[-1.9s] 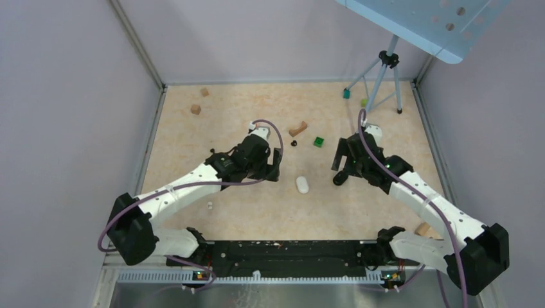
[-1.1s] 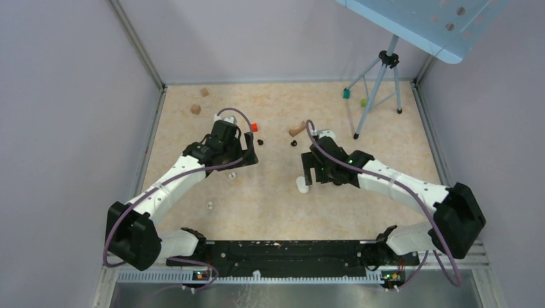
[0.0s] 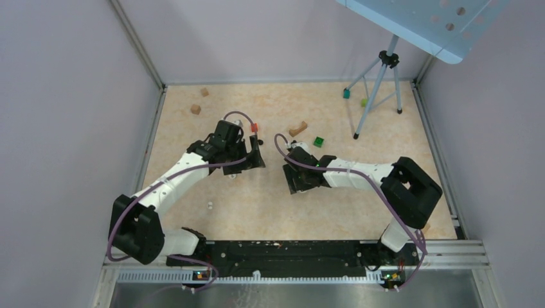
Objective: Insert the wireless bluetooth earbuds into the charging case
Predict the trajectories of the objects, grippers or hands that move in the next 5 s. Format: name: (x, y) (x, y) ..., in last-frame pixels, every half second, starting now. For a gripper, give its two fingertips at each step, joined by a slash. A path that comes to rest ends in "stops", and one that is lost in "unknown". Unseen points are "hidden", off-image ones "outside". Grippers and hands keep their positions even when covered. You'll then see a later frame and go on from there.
white charging case: (302, 185) (290, 185) (286, 186) (286, 189) (287, 191) (288, 195) hidden hidden hidden (289, 188) (288, 188)
robot's left gripper: (242, 171)/(263, 165) (239, 169)/(261, 164) (232, 171)/(253, 164) (231, 173)/(252, 165) (231, 173)/(251, 165) (229, 172)/(249, 162) (236, 172)/(255, 162) (238, 172)/(256, 161) stops
robot's right gripper: (292, 189)/(306, 184) (274, 194)/(289, 189) (278, 171)/(294, 164) (296, 186)/(311, 179) (289, 192)/(307, 182) (286, 204)/(297, 190) (284, 200)/(290, 192) (281, 200)/(291, 191) (294, 194)/(308, 185) (300, 186)/(316, 183) (283, 179)/(300, 185)

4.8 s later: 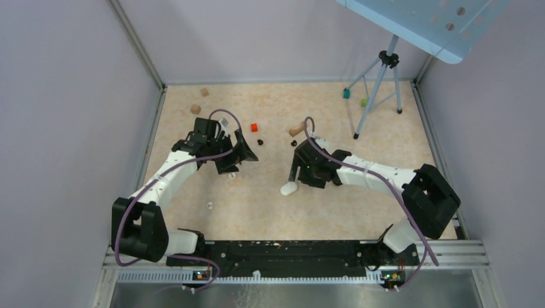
white charging case: (289, 188) (286, 188) (286, 188) (286, 188) (286, 188) (282, 185) (274, 182) (267, 181) (267, 181) (269, 176) (272, 169)
robot's left gripper: (239, 169)/(256, 159) (239, 168)/(256, 158) (239, 168)/(256, 158) (240, 169)/(257, 159) (242, 172)/(258, 162) (247, 175)/(261, 164) (256, 181)/(266, 170) (259, 182)/(266, 175) (263, 182)/(266, 178) (266, 175)/(266, 175) (269, 165)/(269, 165)
robot's right gripper: (290, 179)/(308, 184) (277, 183)/(293, 189) (272, 187)/(287, 187) (282, 191)/(296, 191) (283, 190)/(295, 188) (284, 192)/(291, 189) (270, 186)/(276, 182) (266, 187)/(273, 183) (265, 187)/(272, 184) (261, 178)/(277, 172) (274, 164)/(287, 164)

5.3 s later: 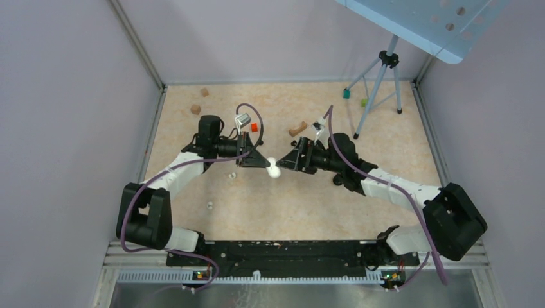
robot's right gripper: (277, 163)/(288, 165) (285, 164)/(294, 169) (283, 162)/(290, 164) (276, 164)/(283, 165) (277, 163)/(285, 165) (280, 160)/(289, 163) (281, 158)/(284, 161) (279, 162)/(280, 165) (276, 165)/(277, 166) (276, 164)/(276, 164) (283, 161)/(283, 161)

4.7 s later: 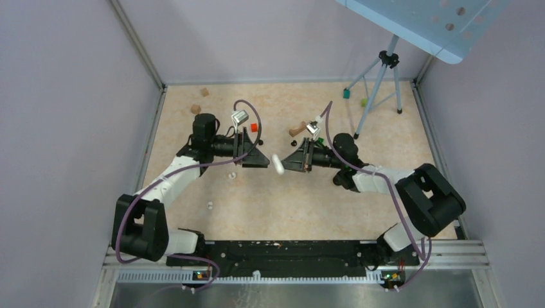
white charging case: (278, 164) (283, 166) (288, 167) (291, 169) (291, 170) (291, 172) (290, 172) (291, 169) (291, 167) (289, 162) (288, 160)
robot's left gripper: (268, 165)/(269, 161) (264, 159)/(272, 153) (268, 166)/(281, 160) (276, 171)/(289, 165) (283, 171)/(290, 167) (287, 170)/(291, 168) (287, 170)/(290, 168) (289, 165)/(291, 163) (290, 164)/(292, 163) (288, 162)/(289, 160) (287, 159)/(288, 157)
robot's right gripper: (278, 165)/(278, 165) (287, 156)/(287, 156) (297, 165)/(297, 165) (297, 166)/(297, 166) (297, 167)/(297, 167) (297, 168)/(297, 168) (290, 165)/(302, 165) (292, 158)/(301, 159) (291, 159)/(298, 161) (293, 160)/(298, 164) (291, 160)/(294, 163)

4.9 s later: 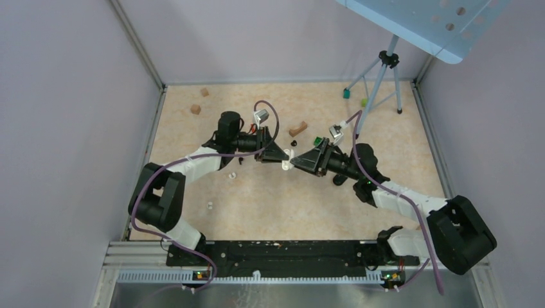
white charging case: (288, 160) (287, 160) (287, 160) (289, 164) (293, 167) (296, 170) stops
robot's left gripper: (287, 159)/(288, 157) (287, 160)/(288, 159) (287, 160)/(288, 158) (280, 160)/(285, 154) (240, 154)/(253, 148) (232, 176)/(240, 173) (234, 173)/(241, 171) (236, 169)/(243, 167) (233, 164)/(241, 162) (245, 167)/(250, 167) (241, 171)/(245, 170)
robot's right gripper: (291, 160)/(294, 163) (290, 159)/(292, 162) (290, 158)/(290, 159) (292, 162)/(292, 163) (296, 167)/(298, 168) (297, 168)/(299, 169) (299, 168)/(301, 169) stops

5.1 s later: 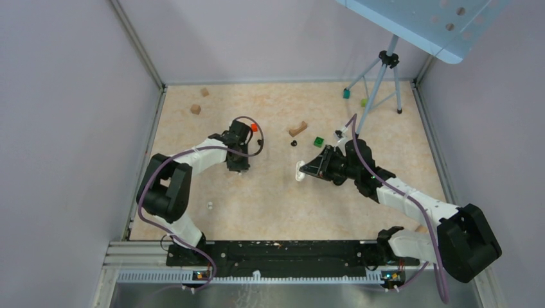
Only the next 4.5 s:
white earbud: (239, 174) hidden hidden hidden (237, 173) hidden hidden hidden (274, 170) (281, 170)
robot's left gripper: (240, 170)/(245, 170) (237, 172)/(241, 171) (234, 176)/(237, 176) (235, 172)/(238, 171) (239, 169)/(242, 168) (234, 173)/(237, 173) (232, 175)/(234, 175) (233, 176)/(233, 176) (261, 168)/(261, 168) (284, 173)/(284, 173)

